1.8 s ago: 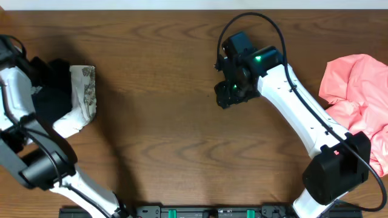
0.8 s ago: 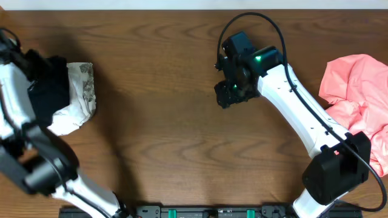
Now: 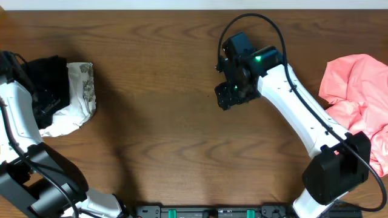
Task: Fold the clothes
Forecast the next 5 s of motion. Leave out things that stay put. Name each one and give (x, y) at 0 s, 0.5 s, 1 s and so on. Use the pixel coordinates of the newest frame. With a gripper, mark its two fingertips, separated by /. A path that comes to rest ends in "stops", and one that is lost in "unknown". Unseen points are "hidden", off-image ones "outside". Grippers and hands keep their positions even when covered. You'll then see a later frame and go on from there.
robot's left gripper: (28, 125)/(49, 107) (24, 129)/(45, 111) (12, 132)/(32, 110) (27, 132)/(44, 113) (33, 126)/(43, 115) (29, 130)/(41, 116) (34, 129)/(42, 121) (37, 127)/(43, 120) (34, 130)/(43, 120) (14, 95)/(26, 81) (66, 91)/(80, 84)
robot's right gripper: (220, 104)/(238, 97) (220, 104)/(238, 98) (220, 105)/(239, 98) (220, 105)/(239, 98) (220, 105)/(239, 98) (220, 106)/(239, 98) (221, 106)/(239, 99) (221, 106)/(239, 99) (218, 99)/(236, 91) (216, 95)/(233, 87) (217, 98)/(234, 90)

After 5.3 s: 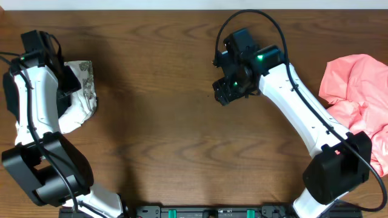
robot's left gripper: (54, 96)/(70, 89) (47, 100)/(63, 93) (48, 103)/(64, 97) (52, 106)/(67, 100) (55, 105)/(70, 98) (54, 105)/(66, 100) (57, 106)/(64, 103) (46, 100)/(50, 98) (47, 104)/(61, 98) (62, 109)/(65, 108) (64, 114)/(65, 114)

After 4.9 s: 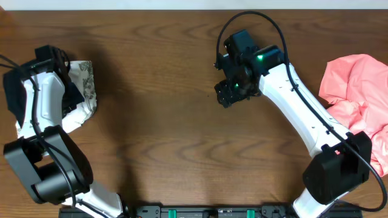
robot's left gripper: (64, 112)/(65, 112) (64, 117)/(65, 117) (59, 124)/(76, 116) (21, 98)/(54, 81) outside/(30, 81) (11, 99)/(40, 92) (20, 93)/(49, 87) (17, 67)/(45, 47) (36, 71)/(43, 50) (49, 70)/(47, 54) (29, 47)/(33, 32)

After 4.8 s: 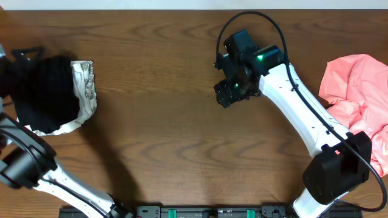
robot's left gripper: (43, 64)/(43, 49) (44, 50)/(65, 35) (78, 56)/(110, 49) (84, 71)/(118, 67) (94, 119)/(129, 118) (95, 125)/(130, 123) stops
robot's right gripper: (219, 100)/(236, 93) (218, 91)/(243, 81) (244, 57)/(274, 53) (264, 61)/(298, 57) (279, 120)/(314, 116) (277, 154)/(310, 152) (278, 155)/(311, 153) (286, 161)/(321, 158) (290, 146)/(325, 146) (289, 120)/(327, 118) (283, 122)/(318, 119)

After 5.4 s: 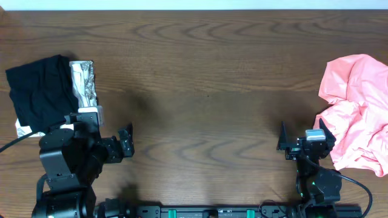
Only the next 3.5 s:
robot's left gripper: (96, 125)/(130, 123) (96, 125)/(130, 123) (102, 134)/(136, 134) (113, 125)/(144, 128) (109, 119)/(142, 122) stops

